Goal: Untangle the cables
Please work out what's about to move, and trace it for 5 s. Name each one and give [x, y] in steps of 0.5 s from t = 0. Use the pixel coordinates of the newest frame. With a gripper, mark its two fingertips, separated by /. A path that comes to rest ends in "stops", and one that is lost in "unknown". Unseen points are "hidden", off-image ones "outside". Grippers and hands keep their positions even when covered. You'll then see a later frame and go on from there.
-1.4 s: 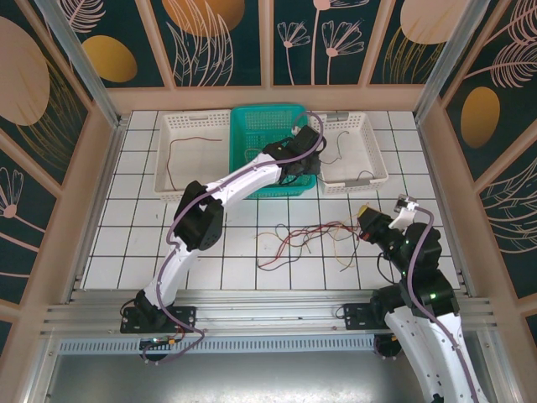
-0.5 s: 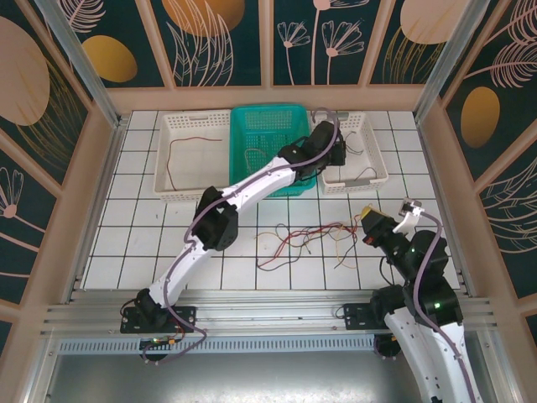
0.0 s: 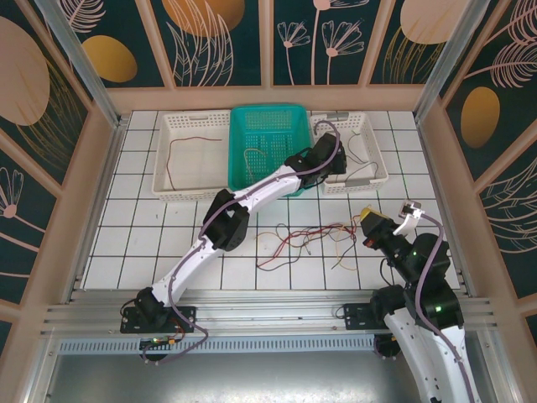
yellow cable: [314, 238] [313, 237] [312, 236] [310, 235] [323, 222] [323, 220] [329, 215] [343, 207] [351, 201] [335, 236] [319, 250]
red cable: [309, 235] [307, 235] [306, 235] [305, 234] [300, 230] [300, 228] [296, 225] [285, 220] [279, 217] [277, 232] [279, 228]
red cable: [321, 233] [320, 232] [318, 231] [316, 230] [309, 226] [307, 224] [302, 220] [293, 215] [288, 212] [291, 226] [293, 220]
black cable: [322, 239] [321, 238] [319, 237] [317, 236] [307, 231] [305, 228] [298, 223] [296, 217] [296, 212] [299, 230] [297, 227]
black cable: [294, 247] [293, 247] [293, 246] [293, 246] [289, 243] [289, 243] [284, 239] [277, 231] [274, 227] [276, 234] [274, 229]
robot's left gripper: [339, 160]/[341, 160] [331, 155]/[352, 154] [326, 137]/[355, 139] [286, 162]/[315, 169] [271, 234]/[295, 246] [278, 233]/[302, 244] [290, 230]/[299, 234] [278, 229]/[279, 229] [262, 224]/[263, 224] [261, 244]/[263, 245] [266, 242]/[267, 243]
robot's right gripper: [364, 210]/[364, 210] [363, 210]/[363, 210] [363, 210]/[363, 210] [351, 199]/[351, 199] [340, 187]/[340, 187] [336, 187]/[336, 187] [338, 183]/[338, 183] [359, 170]/[359, 170] [375, 167]/[375, 167] [350, 178]/[357, 180] [342, 182]/[352, 184]

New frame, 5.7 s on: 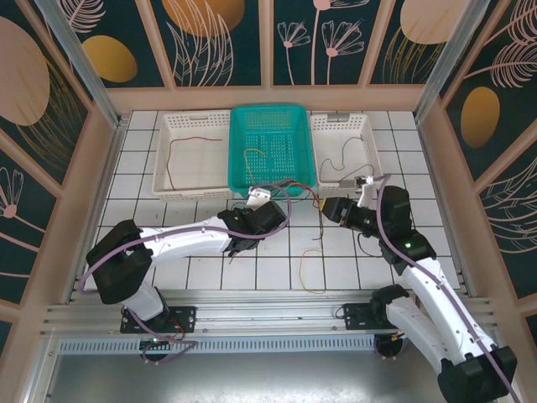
yellow cable: [311, 248] [299, 250] [287, 253] [275, 256] [275, 257] [274, 258] [269, 257] [266, 258] [265, 259] stops
red cable: [281, 203] [277, 205] [274, 208] [270, 210] [278, 213] [282, 214] [275, 211] [278, 206] [281, 203] [282, 201] [283, 199]
red cable: [294, 200] [287, 203] [280, 206] [274, 209] [280, 214] [283, 216] [278, 212] [281, 207] [283, 204] [284, 202] [285, 199]
black cable: [292, 206] [278, 205] [264, 205] [250, 205] [251, 206] [253, 207] [255, 207] [264, 208] [271, 209] [274, 210] [277, 210]
black cable: [268, 212] [263, 214] [258, 215] [253, 217] [259, 221] [263, 224] [264, 221] [272, 224] [277, 224] stops
robot's left gripper: [250, 214]/[251, 214] [245, 201]/[246, 202] [248, 199]/[249, 200] [246, 197]/[248, 197] [247, 197]/[248, 198] [248, 198]/[249, 199] [246, 194]/[249, 195] [232, 187]/[262, 200] [262, 195]/[290, 212] [287, 214]/[292, 218] [279, 221]/[281, 223]
robot's right gripper: [321, 203]/[328, 206] [318, 176]/[327, 178] [293, 190]/[298, 190] [290, 198]/[297, 196] [294, 197]/[299, 195] [292, 202]/[296, 200] [292, 202]/[292, 202] [304, 195]/[304, 195] [300, 197]/[300, 197] [300, 195]/[300, 195] [305, 193]/[305, 193]

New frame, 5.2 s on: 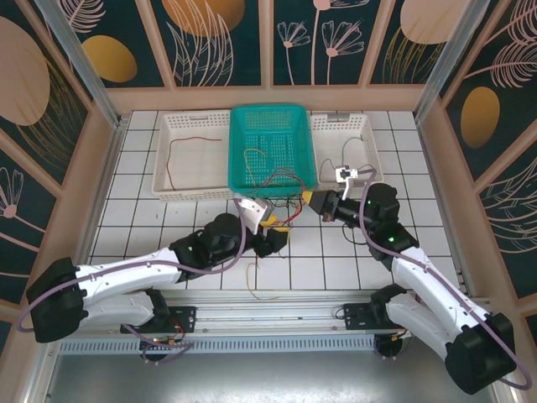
yellow cable: [263, 262] [263, 262] [259, 264] [251, 264] [232, 249] [190, 174] [185, 166] [207, 151] [236, 142] [274, 134] [287, 145]
red cable: [284, 198] [284, 199] [290, 199] [305, 195] [310, 196] [322, 200] [318, 198] [313, 189] [317, 184] [326, 184] [328, 182]
red cable: [285, 198] [285, 199] [297, 199] [313, 195] [320, 195] [331, 198] [324, 199] [322, 190] [327, 184] [335, 183] [337, 180]
black cable: [279, 210] [279, 210] [284, 210] [295, 207] [303, 208] [317, 212] [318, 218] [312, 213] [312, 210] [318, 212] [321, 213]
black cable: [280, 222] [280, 222] [284, 223] [293, 219] [301, 218] [313, 219] [320, 225] [325, 230] [332, 234] [338, 237] [338, 230]
robot's left gripper: [276, 219]/[289, 229] [289, 232]/[289, 232] [277, 231]/[277, 231] [251, 217]/[252, 217] [214, 203]/[214, 203] [161, 167]/[162, 167] [150, 147]/[151, 146] [184, 136]/[185, 136] [218, 102]/[218, 102] [258, 109]/[258, 109] [268, 127]/[269, 127]
robot's right gripper: [305, 194]/[305, 194] [305, 194]/[305, 194] [318, 198]/[318, 198] [344, 198]/[344, 198] [350, 198]/[350, 198] [361, 204]/[361, 204] [349, 202]/[349, 202] [350, 187]/[350, 187] [355, 191]/[355, 191] [365, 191]/[365, 191] [368, 190]/[368, 190]

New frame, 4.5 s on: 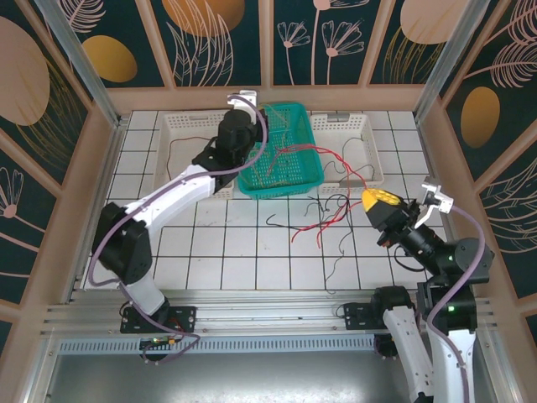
yellow cable: [274, 134] [287, 145] [286, 150] [284, 156] stops
red cable: [326, 184] [328, 182] [331, 176] [331, 175] [314, 183] [296, 193] [286, 205] [284, 208] [278, 206] [257, 202] [225, 200]
red cable: [335, 183] [337, 180] [342, 174] [341, 173] [323, 183] [305, 193] [294, 205] [291, 208] [294, 207] [308, 199] [328, 192]
black cable: [318, 212] [321, 213] [323, 207] [326, 208] [312, 215] [297, 221] [284, 235] [282, 238] [280, 235] [281, 226] [279, 229]
black cable: [338, 237] [338, 230] [341, 231] [343, 226] [326, 228] [316, 235] [301, 244] [301, 244] [300, 242] [309, 236] [313, 238]
robot's left gripper: [257, 109]/[258, 109] [268, 127]/[269, 127] [259, 132]/[271, 132] [243, 124]/[268, 120] [234, 154]/[255, 149] [269, 190]/[284, 193] [291, 196]/[304, 201] [297, 197]/[306, 201] [302, 196]/[302, 196] [282, 198]/[283, 198] [243, 194]/[243, 194]
robot's right gripper: [365, 191]/[365, 191] [368, 190]/[368, 190] [373, 185]/[373, 185] [370, 184]/[370, 184] [350, 186]/[350, 186] [327, 195]/[327, 195] [318, 200]/[318, 200] [314, 203]/[314, 203] [313, 202]/[313, 202] [332, 195]/[332, 195] [361, 196]/[361, 196]

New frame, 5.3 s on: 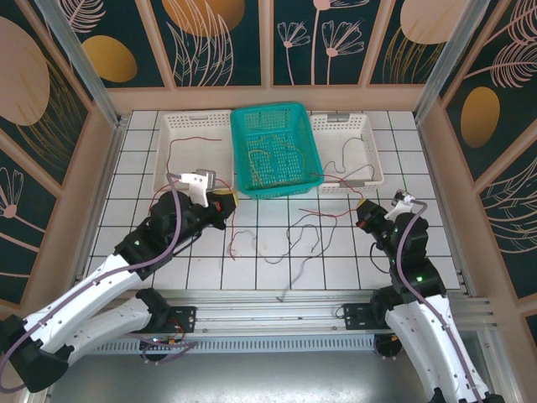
red cable: [208, 200] [196, 182] [180, 149] [201, 152] [206, 154] [209, 154] [208, 154] [195, 147] [193, 147] [200, 151] [199, 149]
red cable: [335, 194] [331, 194] [323, 189] [274, 214] [260, 238] [252, 237] stops
black cable: [272, 243] [260, 241] [245, 221] [243, 218] [243, 216] [246, 215] [246, 216] [267, 219] [287, 222] [291, 225] [291, 227]
black cable: [311, 247] [307, 249] [302, 250] [289, 256] [275, 259] stops
robot's left gripper: [235, 193]/[235, 193] [221, 173]/[222, 173] [206, 133]/[207, 133] [223, 137]/[223, 137] [228, 139]/[228, 139] [230, 138]/[231, 138] [232, 139]/[232, 139] [208, 133]/[208, 133] [218, 138]/[218, 137] [223, 146]/[223, 146] [221, 145]/[222, 145]
robot's right gripper: [361, 201]/[361, 201] [358, 202]/[358, 202] [350, 195]/[350, 195] [302, 202]/[302, 202] [267, 202]/[272, 199] [241, 215]/[248, 208] [243, 205]/[243, 205] [279, 215]/[279, 215] [296, 215]/[296, 215] [301, 221]/[301, 221] [300, 222]/[300, 222]

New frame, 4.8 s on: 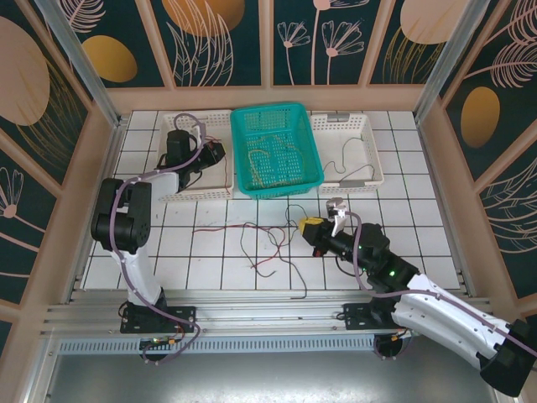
red cable: [200, 151] [198, 147] [203, 150] [212, 132] [219, 130] [220, 132] [219, 133] [216, 135] [209, 136] [196, 139] [197, 146]
black cable: [292, 226] [289, 228] [288, 229] [291, 219] [291, 209] [295, 186] [303, 163] [313, 153] [314, 158] [311, 166] [308, 169]
robot's left gripper: [224, 148]/[224, 148] [221, 138]/[221, 138] [221, 148]/[224, 146] [210, 128]/[225, 120] [221, 151]/[240, 146] [206, 163]/[227, 155] [191, 157]/[212, 143] [199, 146]/[214, 136] [206, 143]/[206, 143] [191, 150]/[191, 150] [186, 164]/[187, 164]
robot's right gripper: [300, 222]/[300, 222] [297, 225]/[297, 225] [294, 227]/[294, 227] [296, 212]/[296, 212] [291, 193]/[291, 193] [300, 164]/[300, 164] [322, 127]/[322, 127] [328, 124]/[328, 124] [339, 130]/[339, 130] [329, 136]/[329, 136] [322, 141]/[322, 141]

